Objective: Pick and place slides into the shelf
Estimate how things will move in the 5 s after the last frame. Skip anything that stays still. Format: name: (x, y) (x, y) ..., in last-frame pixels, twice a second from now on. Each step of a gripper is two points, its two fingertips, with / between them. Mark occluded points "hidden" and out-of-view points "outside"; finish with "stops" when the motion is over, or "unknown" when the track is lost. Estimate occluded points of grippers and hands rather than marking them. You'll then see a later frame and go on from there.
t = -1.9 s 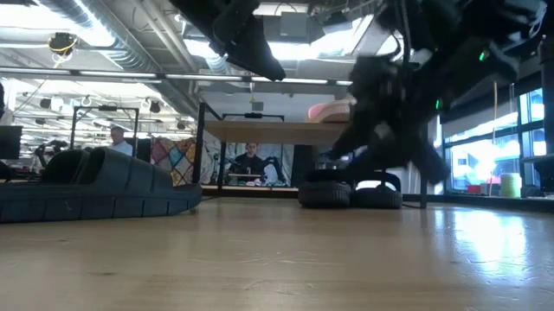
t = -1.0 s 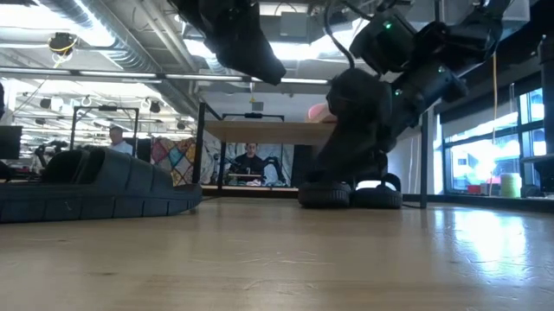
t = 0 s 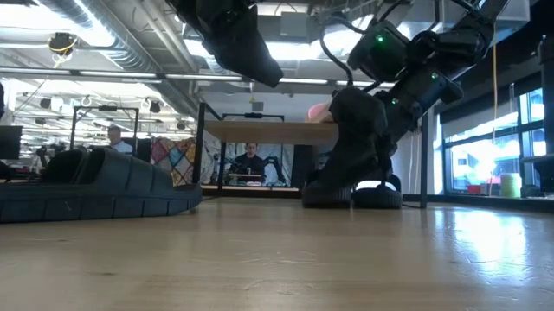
black slide sandal: (95, 189) (95, 189) (95, 189) (95, 189) (95, 189) (95, 189) (95, 189) (92, 189) (91, 183) (113, 143) (201, 85)
robot's left gripper: (276, 85)/(280, 79) (276, 85)/(280, 79) (277, 84)/(280, 78) (276, 82)/(279, 75) (234, 51)/(220, 32) (144, 67)/(97, 61) (129, 136)/(83, 146) (134, 160)/(103, 179) (136, 166)/(131, 170) (168, 135)/(168, 135) (225, 89)/(225, 89)
robot's right gripper: (321, 176)/(329, 187) (331, 185)/(341, 190) (332, 168)/(340, 175) (388, 139)/(392, 147) (399, 84)/(399, 96) (405, 90)/(405, 101) (401, 90)/(402, 100) (401, 91)/(402, 100) (401, 90)/(402, 100) (387, 63)/(386, 78) outside/(357, 4)

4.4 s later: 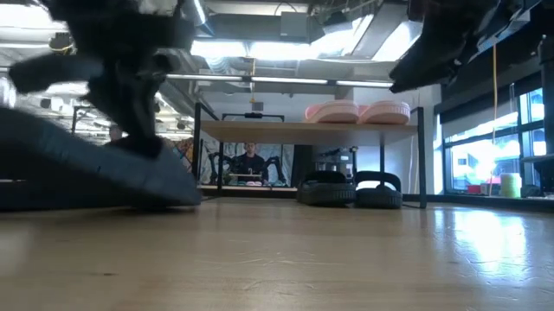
black slide sandal: (89, 163) (193, 84) (228, 85) (248, 74) (249, 67) (249, 59) (248, 57) (251, 56) (252, 56) (252, 62) (250, 80)
robot's left gripper: (152, 148)/(152, 148) (221, 89)/(221, 89) (241, 95)/(241, 95) (257, 80)/(257, 80) (256, 61)/(256, 61) (257, 45)/(257, 45) (258, 44)/(258, 44) (261, 43)/(261, 43) (264, 40)/(265, 44) (263, 41)/(264, 43) (266, 28)/(264, 41)
robot's right gripper: (392, 73)/(392, 87) (363, 0)/(360, 21) outside (300, 1)/(303, 25) outside/(308, 36) (278, 13)/(291, 48) (256, 23)/(264, 56) (256, 27)/(263, 59) (257, 40)/(260, 49) stops

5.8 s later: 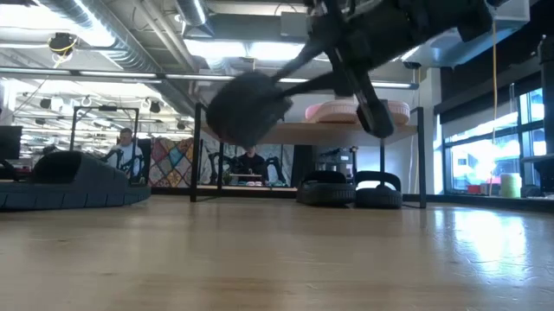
black slide sandal: (248, 109) (252, 155) (261, 175) (261, 176) (261, 177) (263, 178) (267, 179) (274, 184) (280, 188) stops
robot's right gripper: (266, 82)/(270, 89) (272, 129)/(277, 136) (280, 157)/(285, 162) (282, 163)/(286, 167) (282, 164)/(287, 169) (280, 163)/(289, 172) (281, 166)/(297, 180) (293, 178)/(312, 192) (285, 121)/(298, 136) (270, 127)/(281, 147) (270, 170)/(282, 184)

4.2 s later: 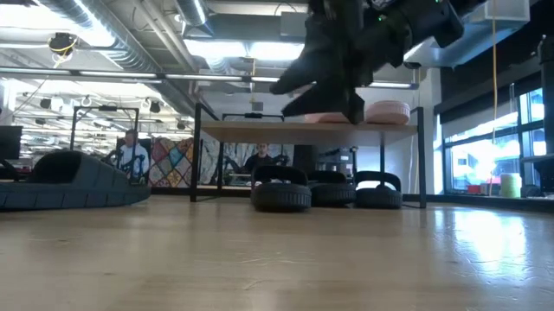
robot's right gripper: (272, 90)/(282, 111) (272, 148)/(283, 167) (269, 172)/(281, 184) (269, 175)/(282, 184) (266, 169)/(279, 179) (264, 44)/(269, 69) outside/(345, 13) (416, 5)/(410, 29) (432, 52)/(441, 64) (432, 92)/(445, 103) (415, 107)/(428, 117)

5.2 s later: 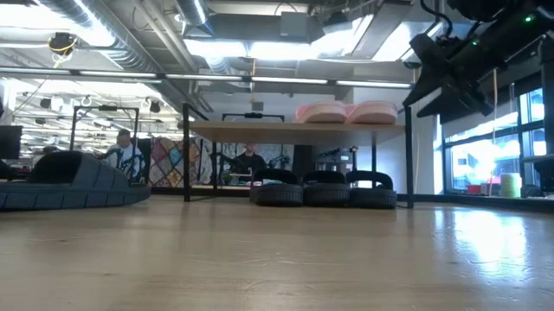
robot's left gripper: outside (205, 8)/(209, 1) (169, 21)/(152, 9) (105, 94)/(73, 92) (145, 128)/(119, 129) (233, 143)/(230, 138) (267, 172)/(270, 169) (291, 184)/(295, 182) (279, 199)/(284, 200) (279, 199)/(284, 200) (246, 177)/(244, 175)
robot's right gripper: (406, 104)/(418, 114) (413, 88)/(425, 98) (432, 65)/(444, 73) (435, 83)/(448, 89) (435, 85)/(448, 91) (435, 84)/(448, 91) (435, 84)/(448, 91) (435, 85)/(448, 91) (437, 86)/(450, 93) (438, 87)/(451, 93) (441, 89)/(454, 95)

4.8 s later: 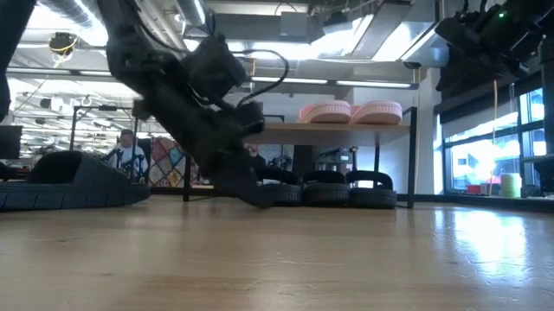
black slide sandal: (71, 184) (71, 184) (71, 184) (71, 184) (71, 184) (71, 184) (71, 185) (71, 177) (71, 167) (157, 136) (188, 159)
robot's left gripper: (265, 210)/(266, 209) (225, 94)/(220, 88) (189, 51)/(177, 32) (124, 111)/(99, 112) (105, 130)/(74, 135) (91, 166)/(62, 181) (92, 171)/(61, 187) (95, 172)/(77, 183) (105, 163)/(103, 164) (187, 144)/(187, 144) (211, 172)/(211, 172)

